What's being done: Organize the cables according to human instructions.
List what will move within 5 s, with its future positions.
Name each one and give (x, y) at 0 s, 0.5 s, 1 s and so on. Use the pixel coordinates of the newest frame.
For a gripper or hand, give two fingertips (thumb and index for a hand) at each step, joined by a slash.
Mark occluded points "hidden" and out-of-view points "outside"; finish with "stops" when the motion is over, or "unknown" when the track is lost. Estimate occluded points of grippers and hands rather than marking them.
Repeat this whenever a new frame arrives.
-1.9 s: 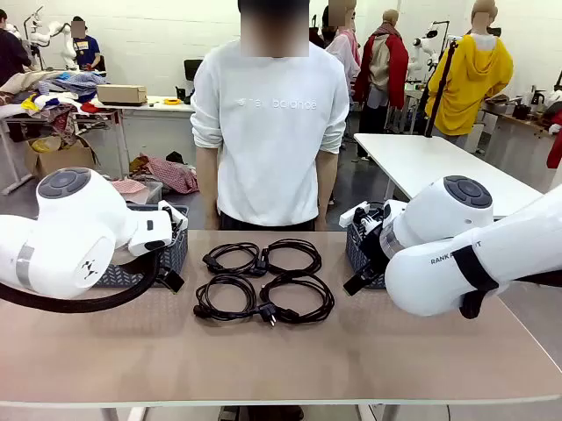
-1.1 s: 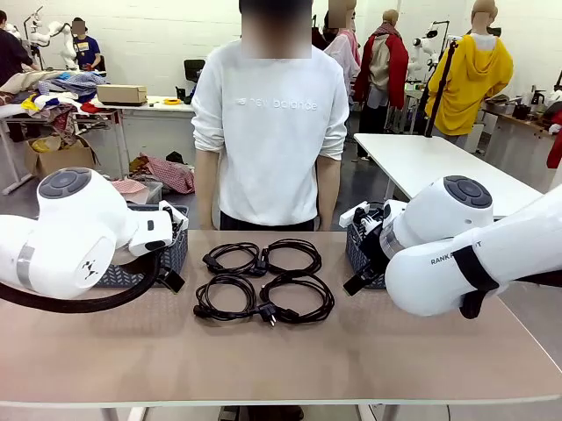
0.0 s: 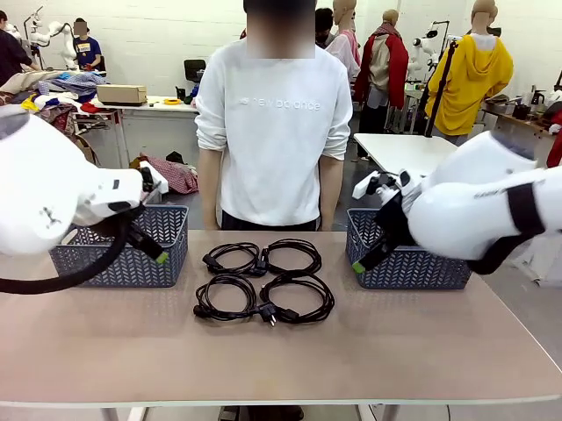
hand on the left: (217, 239)/(212, 246) (217, 238)/(211, 246) (220, 233)/(213, 242) (220, 231)/(214, 240) (217, 234)/(211, 243) (217, 233)/(211, 242) (212, 195)/(211, 209) (152, 192)/(140, 213) (156, 196)/(143, 219) stops
robot's left gripper: (162, 258)/(138, 238) (141, 234)/(122, 217) (123, 225)/(106, 212) (123, 224)/(105, 211) (122, 224)/(104, 210) (123, 224)/(105, 211) (123, 224)/(105, 211) (123, 224)/(105, 211) (123, 224)/(105, 211) (123, 224)/(105, 211) (156, 235)/(145, 214)
robot's right gripper: (377, 247)/(358, 268) (391, 231)/(380, 248) (398, 224)/(389, 238) stops

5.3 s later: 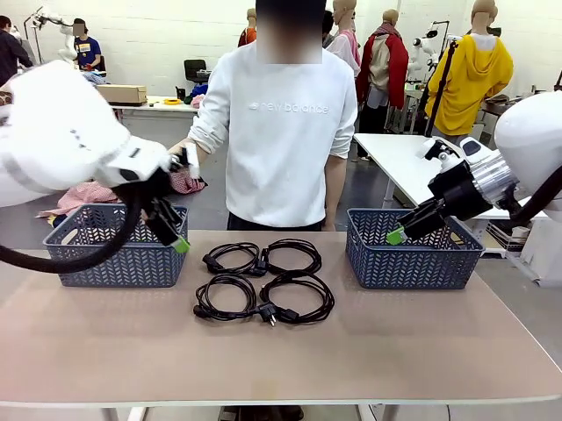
hand on the right: (324, 237)/(329, 246) (324, 237)/(329, 246) (324, 237)/(329, 246) (324, 237)/(329, 246) (324, 237)/(329, 246) (323, 237)/(327, 246) (321, 237)/(326, 246) (317, 236)/(321, 244) (312, 234)/(316, 243) stops
robot's left gripper: (186, 249)/(182, 223) (215, 286)/(218, 256) (214, 296)/(219, 266) (215, 296)/(220, 266) (219, 307)/(224, 278) (231, 320)/(233, 294) (231, 324)/(232, 299) (234, 325)/(234, 299) (234, 328)/(235, 305) (235, 322)/(235, 313) (235, 319)/(235, 317)

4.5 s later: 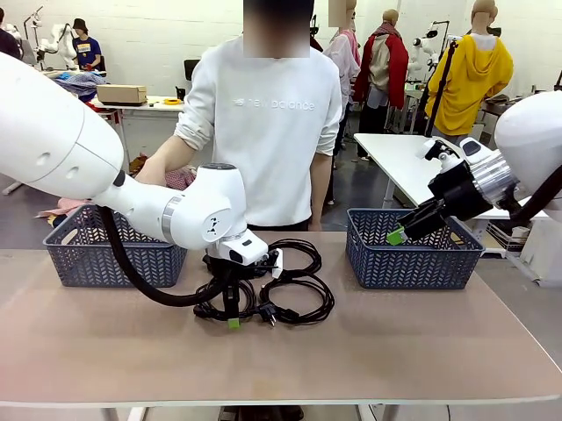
coiled black power cable: (230, 298) (229, 295) (227, 291) (221, 241) (168, 204) (136, 203) (127, 212) (127, 223) (127, 245) (126, 256) (126, 256)
hand on the left: (154, 201)/(142, 224) (155, 198)/(144, 219) (155, 195)/(145, 215) outside (213, 227)/(208, 236) (215, 227)/(210, 236) (215, 229)/(209, 237) stops
robot's left gripper: (235, 322)/(235, 313) (235, 319)/(235, 317) (231, 309)/(231, 305) (223, 253)/(223, 248) (169, 217)/(169, 213) (138, 214)/(138, 210) (131, 224)/(130, 220) (134, 230)/(132, 224) (134, 231)/(129, 216) (133, 233)/(126, 214) (134, 233)/(126, 213)

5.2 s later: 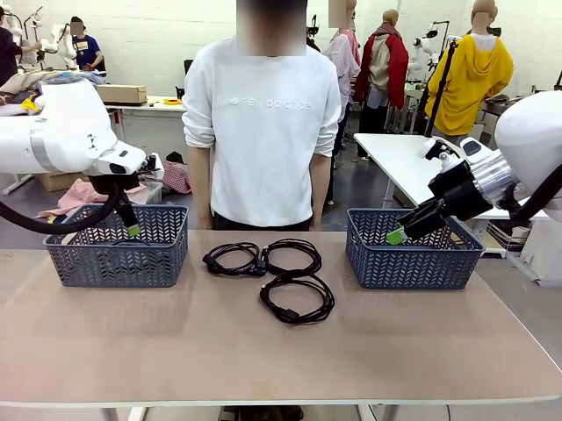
hand on the left: (212, 231)/(206, 239) (214, 230)/(208, 239) (214, 230)/(208, 239) (212, 231)/(206, 239) (212, 232)/(206, 240) (213, 232)/(207, 240) (185, 209)/(176, 223) (158, 187)/(145, 205) (150, 189)/(137, 210) (148, 192)/(136, 213) (148, 193)/(135, 215)
hand on the right: (309, 235)/(313, 244) (310, 235)/(314, 244) (311, 235)/(314, 244) (310, 235)/(313, 244) (310, 235)/(313, 244) (310, 235)/(313, 244) (314, 235)/(318, 244) (318, 235)/(322, 244) (323, 236)/(327, 245) stops
robot's left gripper: (135, 233)/(126, 213) (140, 232)/(131, 211) (172, 227)/(160, 206) (186, 247)/(176, 225) (183, 267)/(175, 244) (183, 267)/(175, 243) (183, 267)/(175, 244) (183, 267)/(175, 244) (183, 267)/(175, 244) (183, 267)/(175, 244) (194, 261)/(189, 237)

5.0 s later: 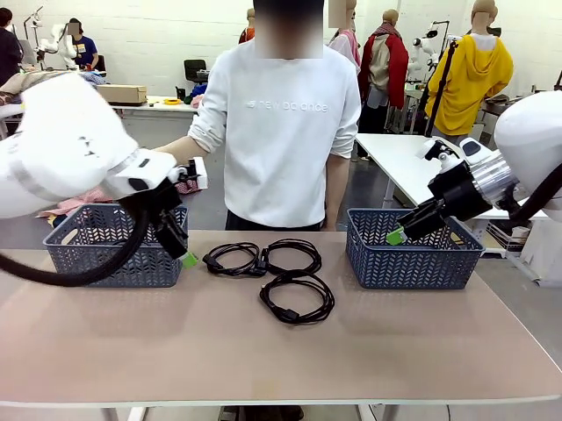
hand on the left: (148, 193)/(135, 215) (148, 193)/(136, 215) (148, 193)/(137, 215) (148, 193)/(138, 216) (148, 196)/(138, 218) (148, 198)/(139, 221) (148, 201)/(140, 224) (150, 202)/(142, 225) (151, 201)/(144, 224) stops
hand on the right: (323, 237)/(328, 246) (320, 237)/(325, 245) (317, 236)/(322, 245) (314, 236)/(319, 245) stops
robot's left gripper: (194, 261)/(189, 237) (222, 242)/(222, 220) (224, 247)/(226, 227) (226, 247)/(227, 227) (225, 254)/(228, 233) (226, 267)/(232, 247) (227, 274)/(232, 254) (227, 279)/(232, 259) (228, 281)/(232, 263) (228, 279)/(231, 268) (230, 276)/(230, 274)

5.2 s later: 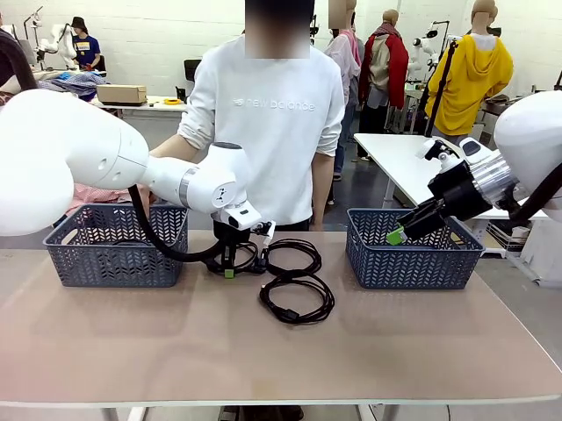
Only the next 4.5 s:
coiled black power cable: (234, 259) (232, 242) (224, 203) (192, 208) (159, 213) (133, 221) (133, 237) (133, 253) stops
hand on the left: (155, 198)/(147, 220) (163, 193)/(155, 214) (198, 195)/(193, 209) (205, 207)/(199, 219) (212, 220)/(206, 230) (217, 230)/(211, 239) stops
robot's left gripper: (230, 275)/(231, 274) (230, 258)/(231, 255) (219, 215)/(220, 212) (165, 205)/(165, 201) (136, 224)/(136, 221) (134, 233)/(133, 230) (134, 231)/(133, 227) (134, 234)/(129, 222) stops

